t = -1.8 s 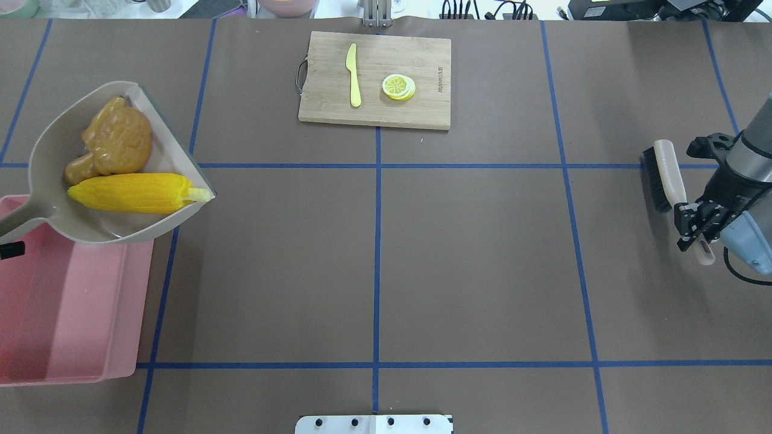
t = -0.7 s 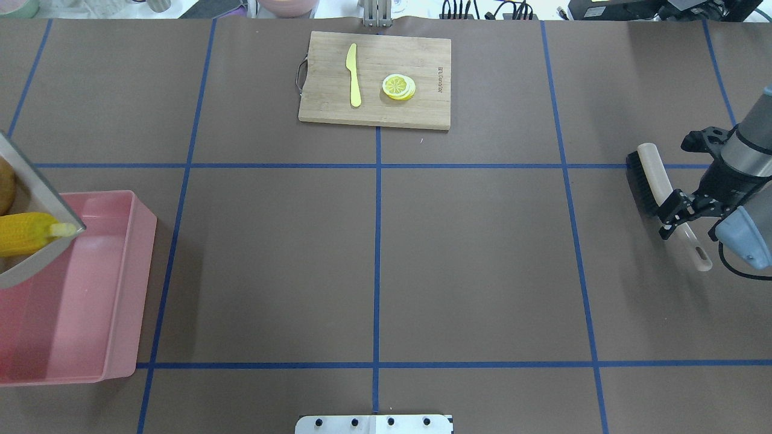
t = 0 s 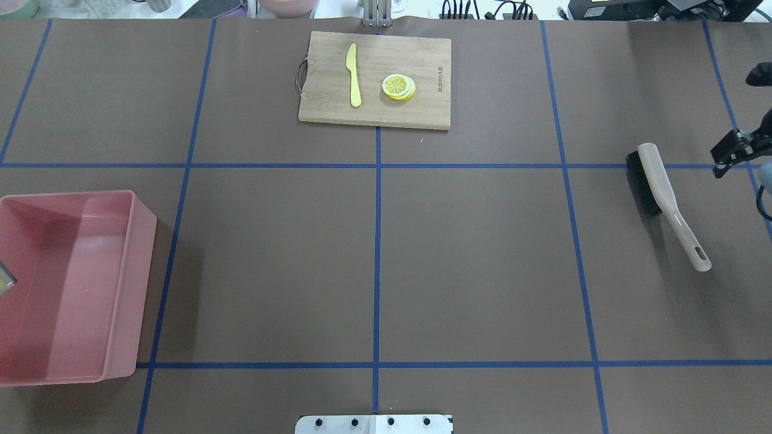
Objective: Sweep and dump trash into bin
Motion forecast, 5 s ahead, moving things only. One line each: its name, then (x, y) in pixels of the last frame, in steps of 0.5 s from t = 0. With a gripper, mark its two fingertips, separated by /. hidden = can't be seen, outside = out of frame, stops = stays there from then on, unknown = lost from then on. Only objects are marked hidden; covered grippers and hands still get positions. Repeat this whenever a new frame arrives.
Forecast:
beige dustpan: (4, 278) (3, 313) (6, 319) (8, 328) (10, 339) (12, 358) (10, 363) (10, 364) (10, 361) (12, 338) (18, 274)
yellow corn cob: (2, 283) hidden (6, 324) (8, 335) (12, 340) (28, 328) (60, 309) (79, 298) stops
brown potato: hidden hidden hidden hidden hidden (23, 289) (79, 276) (113, 269) stops
robot's right gripper: (737, 167)/outside outside outside outside outside outside outside outside outside outside outside

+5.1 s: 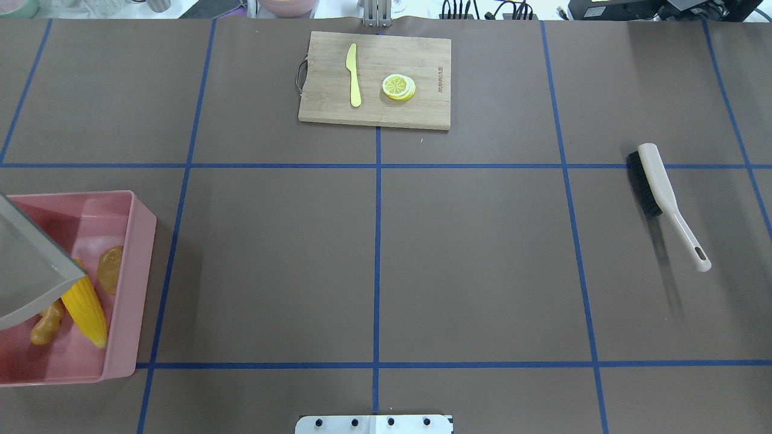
beige dustpan: (19, 264) (45, 202) (91, 170) (149, 168) (192, 171) (243, 157) (273, 188) (287, 216) (280, 244) (267, 259) (261, 264)
robot's left gripper: outside outside (4, 225)/(16, 237) (56, 215)/(64, 231) (95, 193)/(98, 211) (161, 158)/(163, 175) (199, 190)/(199, 206) (216, 228)/(215, 244) (208, 243)/(206, 260) (194, 251)/(190, 267) (190, 237)/(180, 278)

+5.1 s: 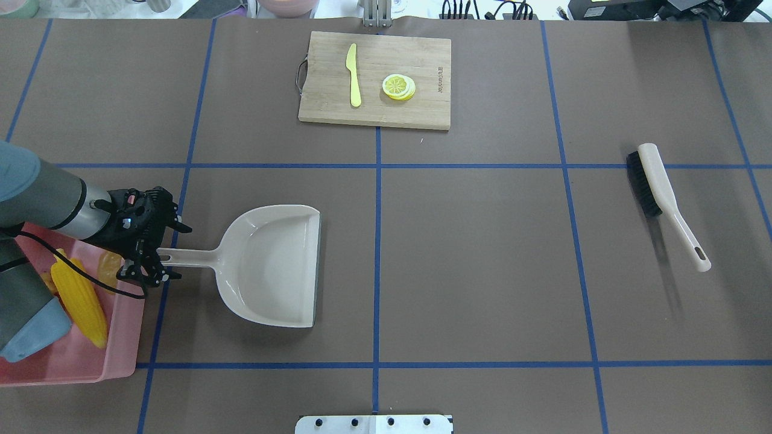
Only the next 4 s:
robot's left gripper: (189, 235)/(179, 278) (176, 211)/(167, 258) (112, 137)/(126, 180) (6, 82)/(48, 112) outside outside outside stops

